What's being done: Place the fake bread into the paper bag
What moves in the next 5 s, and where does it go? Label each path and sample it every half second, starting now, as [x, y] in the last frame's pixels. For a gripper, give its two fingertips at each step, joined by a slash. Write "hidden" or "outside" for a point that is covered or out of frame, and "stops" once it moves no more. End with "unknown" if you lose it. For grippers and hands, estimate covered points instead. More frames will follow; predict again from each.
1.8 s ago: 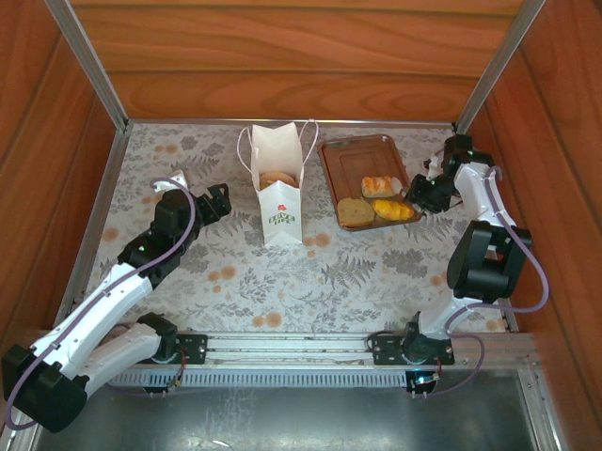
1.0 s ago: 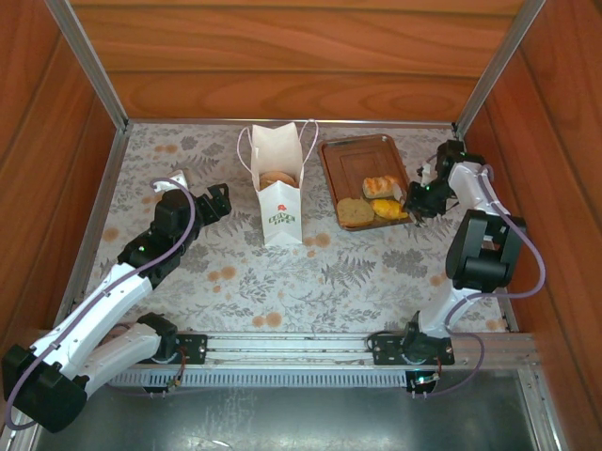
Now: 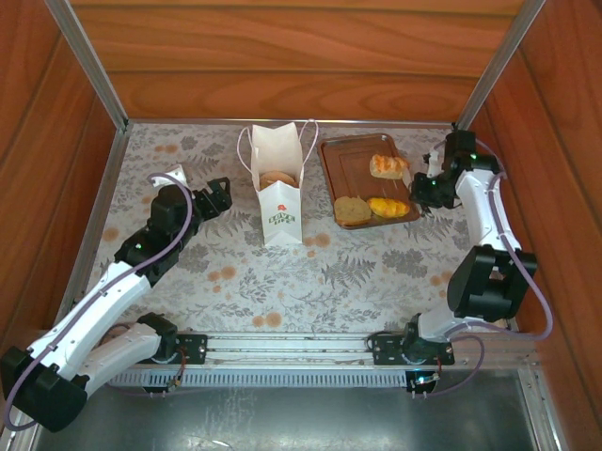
orange striped bread roll: [388, 166] [383, 134] [346, 103] [277, 109] [252, 129] [272, 144] [276, 171] [277, 181] stops
white-tipped metal tongs: [414, 190] [412, 170] [385, 146] [328, 147] [303, 161] [317, 172] [324, 161] [359, 170] [412, 193] [411, 199] [410, 206]
robot's left gripper: [198, 191]/[226, 179] [213, 174]/[240, 164] [234, 167]/[254, 159] [238, 161]/[240, 160] [232, 163]/[233, 163] [227, 165]/[228, 165] [228, 165]/[228, 165] [226, 168]/[237, 163] [213, 179]/[235, 172] [205, 184]/[233, 178] [203, 183]/[232, 178]
robot's right gripper: [410, 198]/[417, 200] [412, 180]/[418, 182] [387, 147]/[394, 148] [326, 156]/[332, 156] [302, 169]/[307, 169] [316, 180]/[322, 180] [321, 175]/[337, 174] [345, 160]/[362, 159] [405, 197]/[421, 203] [405, 217]/[419, 225] [405, 216]/[418, 225]

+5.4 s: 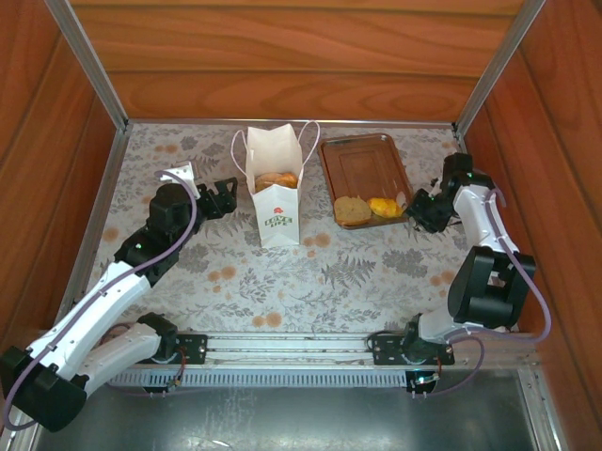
yellow oblong bread: [388, 208] [386, 207] [382, 205] [381, 202] [384, 191] [383, 184] [374, 146] [329, 107] [271, 138] [273, 154] [274, 170]
white-tipped metal tongs: [409, 211] [405, 215] [406, 216] [407, 214] [409, 207] [409, 201] [403, 172] [369, 138] [314, 156] stops
robot's left gripper: [206, 185]/[235, 180] [206, 184]/[235, 179] [206, 184]/[236, 179] [206, 184]/[235, 179] [209, 183]/[238, 178] [211, 182]/[240, 177] [215, 177]/[244, 171] [218, 166]/[239, 161] [221, 161]/[225, 160] stops
robot's right gripper: [403, 215]/[415, 224] [397, 220]/[409, 229] [399, 220]/[406, 226] [400, 218]/[406, 222] [403, 211]/[408, 215] [402, 208]/[408, 212] [402, 178]/[407, 182] [363, 141]/[368, 143] [309, 168]/[314, 170] [312, 176]/[322, 177] [309, 171]/[321, 173]

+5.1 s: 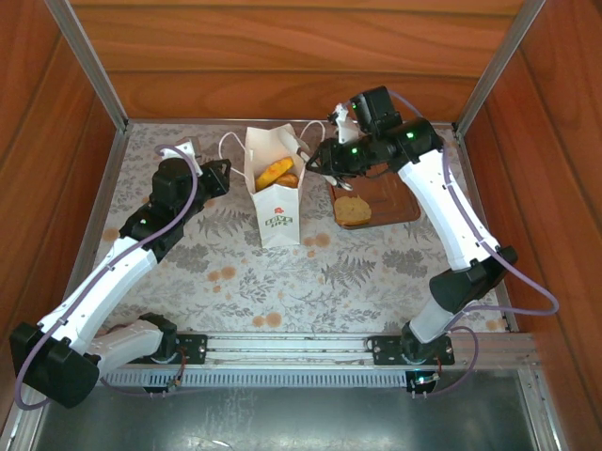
brown bread slice: [352, 210] [352, 210] [352, 210] [352, 210] [352, 210] [353, 207] [359, 188] [365, 145] [340, 113] [286, 124] [270, 146]
white-tipped metal tongs: [313, 161] [350, 152] [387, 205] [390, 218] [382, 221] [382, 224] [389, 212] [398, 183] [379, 161] [331, 163] [318, 167]
robot's left gripper: [220, 163]/[228, 161] [209, 170]/[227, 163] [202, 194]/[222, 185] [202, 202]/[225, 191] [205, 202]/[230, 191] [205, 201]/[230, 191] [204, 186]/[229, 175] [214, 152]/[238, 142] [229, 144]/[240, 139] [227, 142]/[227, 141] [224, 142]/[225, 141]
robot's right gripper: [308, 168]/[320, 170] [350, 161]/[361, 162] [386, 212]/[399, 217] [384, 226]/[396, 230] [378, 226]/[389, 230] [377, 231]/[383, 234] [382, 226]/[388, 228] [398, 185]/[405, 187] [383, 164]/[388, 166] [313, 173]/[319, 174] [312, 184]/[319, 185]

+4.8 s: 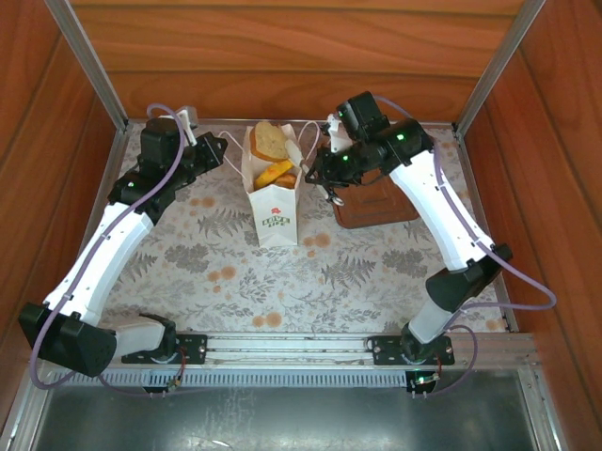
brown bread slice: [269, 142] [272, 153] [276, 163] [278, 172] stops
white-tipped metal tongs: [310, 172] [331, 160] [351, 148] [373, 152] [384, 199] [372, 212] [372, 225] [367, 231] stops
robot's left gripper: [224, 142]/[225, 141] [224, 142]/[224, 141] [216, 144]/[231, 137] [175, 162]/[202, 150] [150, 217]/[182, 200] [148, 224]/[179, 205] [146, 221]/[176, 202] [141, 221]/[171, 201] [125, 224]/[157, 205] [125, 233]/[159, 220] [123, 218]/[158, 208]
robot's right gripper: [307, 180]/[314, 181] [310, 183]/[324, 184] [307, 166]/[320, 167] [376, 160]/[390, 162] [376, 215]/[390, 216] [360, 217]/[375, 218] [362, 237]/[384, 240] [361, 230]/[393, 235] [387, 201]/[421, 212] [399, 215]/[431, 225] [392, 200]/[423, 206]

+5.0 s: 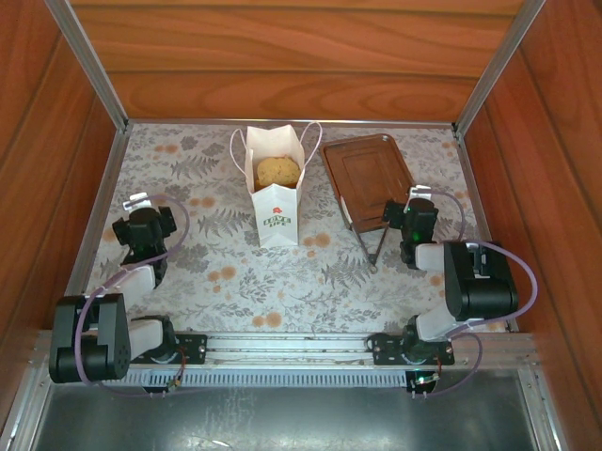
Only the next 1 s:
robot's left gripper: [123, 218]/[158, 208] [130, 211]/[165, 202] [150, 210]/[183, 205]

